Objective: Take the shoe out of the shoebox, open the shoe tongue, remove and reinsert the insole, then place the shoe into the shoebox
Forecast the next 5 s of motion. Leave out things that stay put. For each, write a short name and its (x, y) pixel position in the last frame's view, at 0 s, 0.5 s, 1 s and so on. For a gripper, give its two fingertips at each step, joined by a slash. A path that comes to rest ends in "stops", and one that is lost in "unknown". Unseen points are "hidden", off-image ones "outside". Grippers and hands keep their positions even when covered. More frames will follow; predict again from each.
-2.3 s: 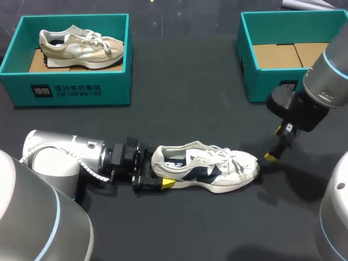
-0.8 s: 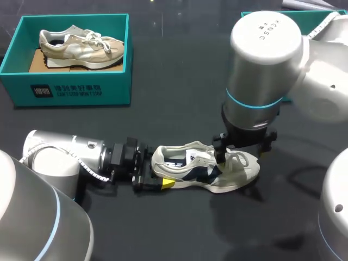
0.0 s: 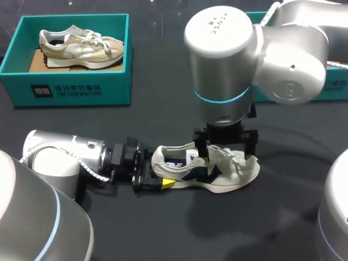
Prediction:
robot's right gripper: (209, 160)/(243, 158) (196, 155)/(229, 152) (192, 154)/(224, 151) (188, 158)/(219, 153) (180, 159)/(211, 153) (184, 163)/(213, 154) (194, 163)/(222, 153) (199, 161)/(228, 151) (199, 162)/(227, 153) (205, 159)/(213, 156) (213, 154)/(214, 154)

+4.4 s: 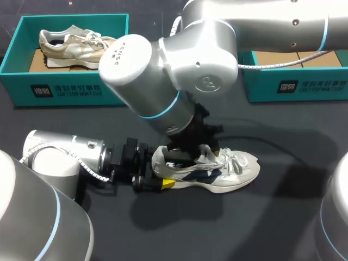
robot's right gripper: (204, 159)/(215, 156) (209, 155)/(210, 155) (226, 152)/(227, 152) (239, 151)/(240, 151) (244, 156)/(245, 156) (239, 159)/(254, 160) (241, 150)/(273, 150) (236, 141)/(269, 135) (218, 136)/(232, 127) (211, 134)/(212, 134) (200, 138)/(200, 138)

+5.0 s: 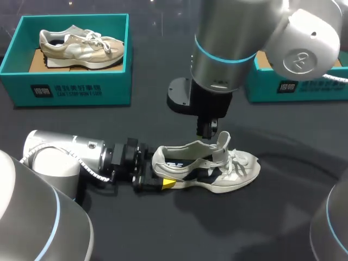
robot's right gripper: (200, 138)/(200, 138) (193, 148)/(193, 148) (188, 154)/(188, 154) (182, 154)/(182, 154) (184, 158)/(184, 158) (184, 161)/(184, 161) (187, 162)/(187, 162) (200, 162)/(201, 160) (200, 169)/(201, 159) (198, 172)/(199, 164) (200, 172)/(200, 171)

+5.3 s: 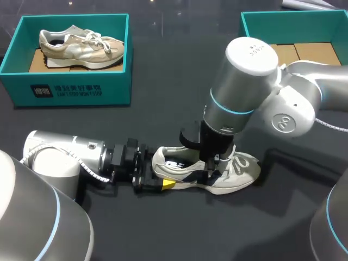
black insole with blue edge: (206, 170) (207, 168) (208, 167) (208, 166) (208, 166) (208, 166) (208, 166) (208, 166) (209, 166) (209, 164) (204, 163)
robot's right gripper: (200, 170)/(200, 169) (204, 164)/(204, 163) (210, 161)/(210, 160) (211, 161)/(211, 160) (205, 162)/(204, 152) (202, 163)/(203, 153) (199, 165)/(200, 156) (194, 163)/(194, 162) (197, 162)/(197, 161) (203, 159)/(203, 158) (195, 157)/(195, 156)

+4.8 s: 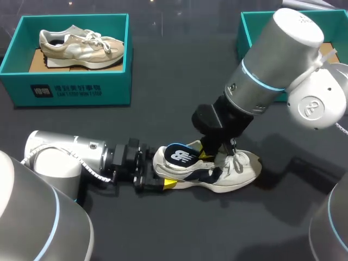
black insole with blue edge: (209, 164) (198, 163) (196, 161) (196, 161) (196, 161) (197, 161) (196, 161) (191, 158) (183, 154) (186, 143) (192, 130)
robot's right gripper: (201, 159)/(201, 158) (188, 157)/(188, 156) (184, 162)/(182, 151) (184, 163)/(184, 152) (186, 163)/(185, 154) (182, 166)/(181, 158) (176, 166)/(176, 161) (173, 162)/(173, 160) (163, 156)/(162, 155) (151, 139)/(150, 138) (159, 121)/(158, 119)

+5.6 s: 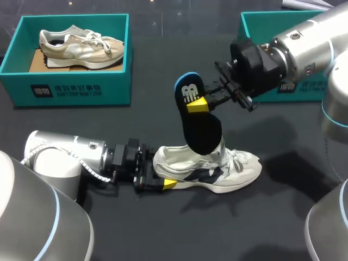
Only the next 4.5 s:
black insole with blue edge: (199, 115) (216, 121) (233, 128) (241, 134) (246, 143) (249, 149) stops
robot's left gripper: (177, 160)/(176, 182) (177, 160)/(176, 182) (177, 160)/(176, 182) (177, 160)/(176, 182) (177, 160)/(176, 182) (177, 160)/(176, 182) (177, 159)/(176, 182) (168, 159)/(167, 183) (158, 157)/(155, 181) (159, 155)/(156, 180)
robot's right gripper: (186, 109)/(186, 107) (218, 108)/(217, 107) (226, 113)/(225, 112) (233, 119)/(232, 117) (237, 130)/(237, 129) (240, 134)/(239, 132) stops

